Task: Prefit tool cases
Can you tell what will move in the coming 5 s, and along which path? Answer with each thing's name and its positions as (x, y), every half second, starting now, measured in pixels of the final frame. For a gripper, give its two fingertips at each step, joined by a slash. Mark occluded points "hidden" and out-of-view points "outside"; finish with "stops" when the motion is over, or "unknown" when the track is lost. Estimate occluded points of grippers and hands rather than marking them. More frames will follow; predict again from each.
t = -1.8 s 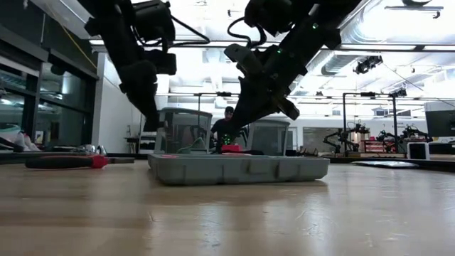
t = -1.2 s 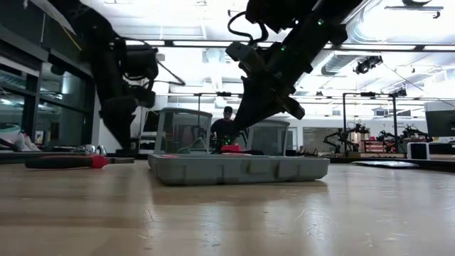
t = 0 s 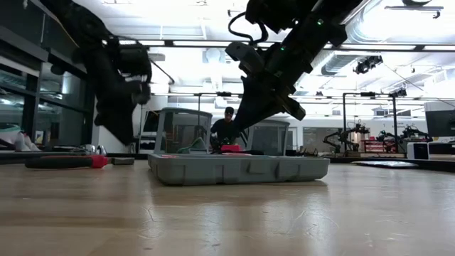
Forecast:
robot's left gripper: (129, 143)/(133, 139) (140, 101)/(144, 93) (153, 110)/(156, 102) (166, 132)/(170, 126) (176, 127)/(179, 119) (165, 129)/(166, 119) (164, 134)/(165, 126) (165, 135)/(168, 128) stops
robot's right gripper: (236, 127)/(239, 128) (236, 127)/(238, 128) (241, 133)/(244, 134) (238, 133)/(247, 138) (207, 113)/(218, 128) (219, 114)/(228, 117) (229, 114)/(232, 107) (225, 116)/(230, 113) (227, 119)/(232, 120) (227, 119)/(233, 123) (227, 120)/(235, 123)

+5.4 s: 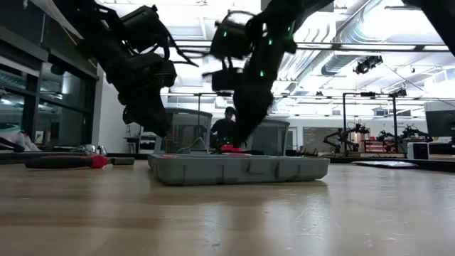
gray plastic tool case: (238, 169) (237, 167) (238, 167) (235, 167) (169, 166) (171, 167) stops
red tape measure: hidden (239, 157) (240, 156) (237, 157) (231, 156) (242, 140) (253, 125) (278, 149) (284, 163) (280, 163) (280, 163)
robot's left gripper: (166, 135)/(169, 128) (166, 135)/(169, 129) (167, 135)/(170, 130) (167, 135)/(170, 131) (161, 141)/(163, 138) (159, 143)/(162, 139) (160, 142)/(163, 138) (159, 143)/(162, 139) (157, 144)/(159, 140) (155, 145)/(157, 141) (165, 136)/(166, 129)
robot's right gripper: (237, 149)/(235, 146) (239, 158)/(240, 154) (237, 151)/(240, 150) (234, 166)/(237, 167) (234, 171)/(241, 172) (229, 133)/(237, 139) (249, 121)/(258, 124) (273, 149)/(285, 149) (284, 144)/(300, 149) (279, 123)/(298, 133) (244, 101)/(265, 122)

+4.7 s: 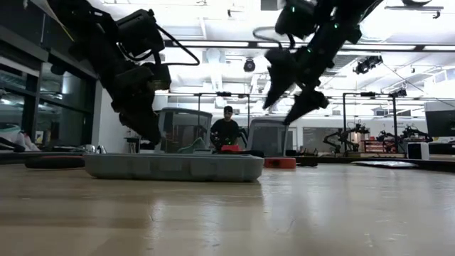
gray plastic tool case: (174, 167) (174, 167) (174, 167) (203, 168) (224, 168) (225, 168) (225, 168) (223, 168) (219, 168) stops
robot's left gripper: (160, 142)/(162, 138) (139, 131)/(136, 122) (153, 147)/(149, 145) (154, 176)/(148, 177) (179, 173)/(179, 173) (199, 143)/(199, 143) (192, 145)/(192, 145) (199, 137)/(199, 137) (183, 142)/(177, 141) (188, 151)/(177, 152) (190, 162)/(183, 172)
robot's right gripper: (263, 110)/(282, 124) (246, 121)/(269, 142) (234, 127)/(260, 152) (234, 124)/(260, 149) (236, 109)/(263, 136) (244, 101)/(268, 126) (283, 133)/(284, 134) (289, 164)/(289, 164) (291, 171)/(291, 171) stops

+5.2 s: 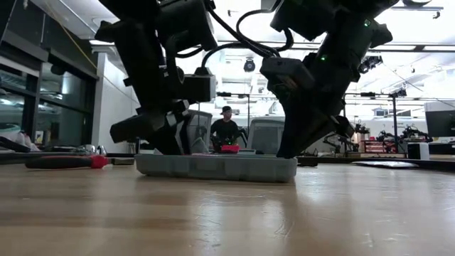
gray plastic tool case: (216, 167) (214, 153) (225, 146) (219, 153) (213, 161) (210, 166) (222, 166) (245, 166) (240, 166) (225, 167) (224, 166)
red tape measure: hidden (280, 163) (284, 163) (285, 163) (286, 163) (287, 163) (287, 163) hidden hidden hidden (291, 163)
robot's left gripper: (188, 165)/(185, 169) (183, 146)/(181, 148) (193, 133)/(193, 133) (194, 143)/(194, 143) (195, 154)/(192, 154) (196, 149)/(190, 155) (196, 160)/(189, 170) (209, 159)/(207, 172) (203, 160)/(200, 171) (198, 156)/(194, 158) (198, 156)/(193, 158)
robot's right gripper: (289, 171)/(289, 171) (279, 156)/(279, 156) (270, 125)/(270, 125) (269, 120)/(269, 120) (281, 156)/(281, 156) (268, 170)/(268, 170) (271, 171)/(271, 171) (273, 172)/(273, 172) (273, 171)/(273, 171) (285, 178)/(285, 178) (280, 168)/(280, 168)

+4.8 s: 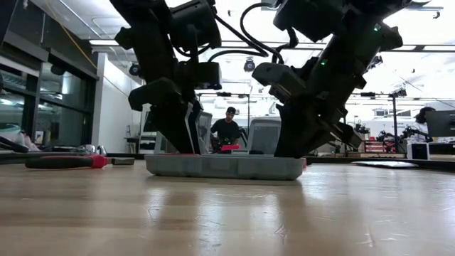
gray plastic tool case: (225, 166) (224, 166) (224, 166) (223, 166) (222, 166) (235, 167) (258, 167) (276, 167) stops
red-handled hammer: (221, 159) hidden hidden hidden hidden hidden hidden (269, 154) (278, 147) (288, 140) (256, 142)
robot's left gripper: (198, 156)/(193, 158) (198, 156)/(194, 157) (198, 155)/(195, 156) (198, 155)/(195, 156) (202, 149)/(195, 156) (204, 149)/(198, 164) (216, 157)/(214, 173) (229, 169)/(227, 178) (234, 174)/(230, 181) (239, 161)/(238, 162) (219, 104)/(218, 105)
robot's right gripper: (282, 176)/(282, 176) (281, 163)/(281, 163) (274, 127)/(274, 127) (278, 172)/(278, 172) (279, 174)/(279, 174) (276, 173)/(276, 173) (278, 174)/(278, 174) (279, 173)/(279, 173) (276, 173)/(276, 173) (292, 116)/(292, 116) (313, 95)/(313, 95)

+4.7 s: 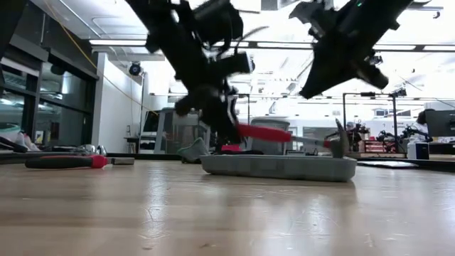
red-handled hammer: (291, 137) (233, 145) (174, 152) (139, 158) (139, 163) (136, 163) (133, 163) stops
robot's left gripper: (242, 138)/(241, 140) (182, 95)/(181, 95) (121, 132)/(120, 133) (113, 144)/(111, 146) (166, 151)/(166, 150) (161, 175)/(161, 175) (156, 163)/(156, 163) (214, 108)/(214, 108) (256, 124)/(254, 127) (263, 145)/(260, 154) (268, 146)/(266, 154)
robot's right gripper: (304, 97)/(304, 97) (311, 95)/(311, 95) (309, 96)/(309, 96) (309, 96)/(309, 96) (307, 106)/(307, 106) (297, 121)/(297, 122) (298, 121)/(298, 121) (293, 119)/(293, 119) (291, 100)/(291, 100) (305, 84)/(305, 84) (305, 84)/(305, 84)

